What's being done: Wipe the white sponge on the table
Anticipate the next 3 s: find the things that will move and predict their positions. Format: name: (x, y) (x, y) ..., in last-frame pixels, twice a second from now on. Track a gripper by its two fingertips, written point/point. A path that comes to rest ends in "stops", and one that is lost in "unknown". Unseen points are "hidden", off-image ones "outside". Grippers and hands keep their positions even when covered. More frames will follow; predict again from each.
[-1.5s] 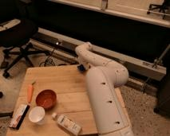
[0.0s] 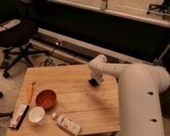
dark blue sponge: (94, 83) (87, 89) (79, 93) (71, 93) (62, 93) (63, 90) (61, 84)
robot's right gripper: (97, 82)/(90, 76) (92, 91)/(84, 85) (83, 95)/(74, 91) (74, 96)/(64, 94) (68, 93)/(57, 92) (66, 90)/(55, 89) (65, 85)/(55, 83)

